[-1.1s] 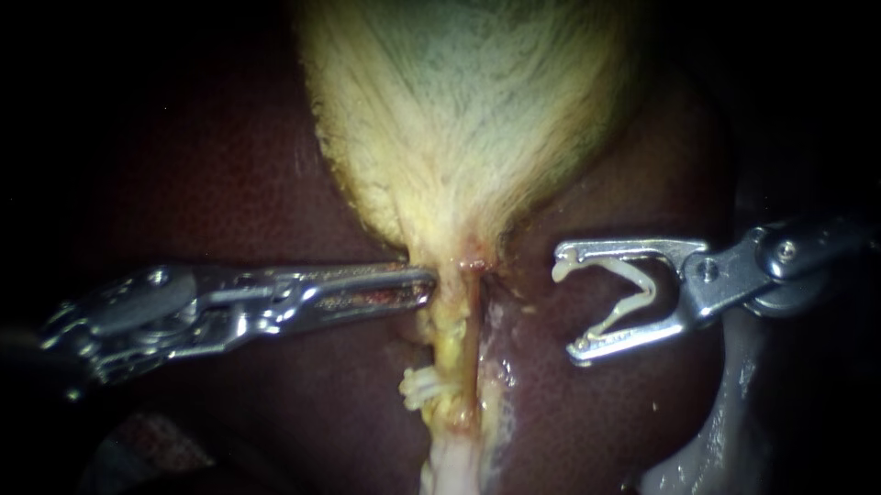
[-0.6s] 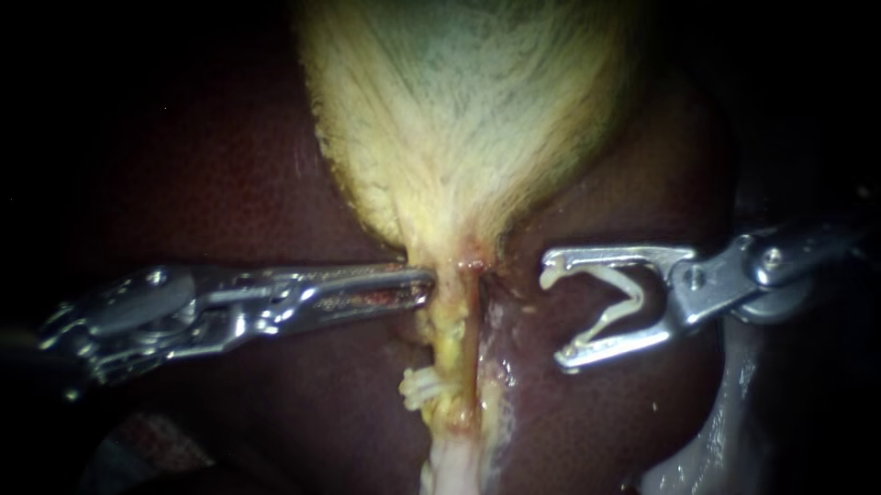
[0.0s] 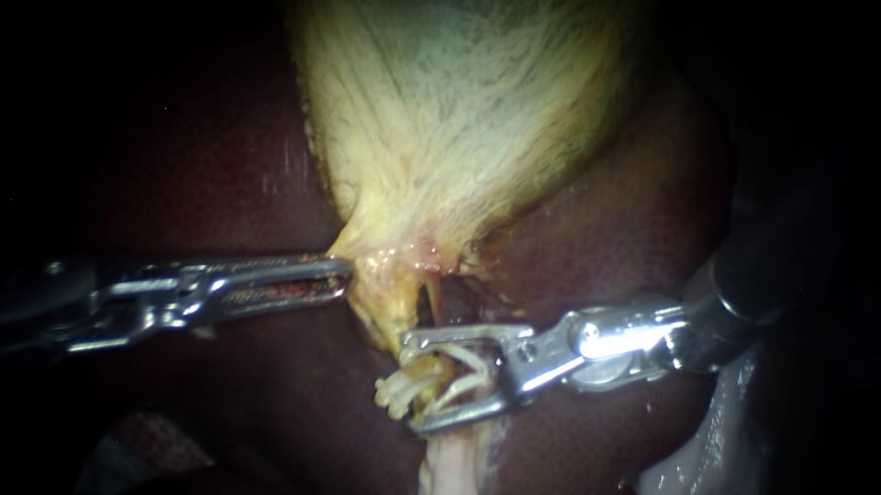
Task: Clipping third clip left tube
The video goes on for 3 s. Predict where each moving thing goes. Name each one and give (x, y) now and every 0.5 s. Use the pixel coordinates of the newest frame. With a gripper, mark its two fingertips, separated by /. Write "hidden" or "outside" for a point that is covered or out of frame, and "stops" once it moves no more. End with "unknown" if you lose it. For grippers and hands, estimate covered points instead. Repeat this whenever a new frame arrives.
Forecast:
white surgical clip: (450, 381) (457, 360) (432, 358) (410, 381) (411, 365) (397, 352) (394, 345)
left gripper: (350, 267)/(347, 287) (346, 280)/(343, 300) (353, 290)/(349, 310) (359, 292)/(354, 315) (362, 290)/(357, 315) stops
right gripper: (405, 338)/(412, 429) (414, 321)/(420, 406) (399, 318)/(393, 404) (402, 338)/(372, 429) (392, 321)/(371, 412) (375, 323)/(355, 376) (365, 332)/(353, 359)

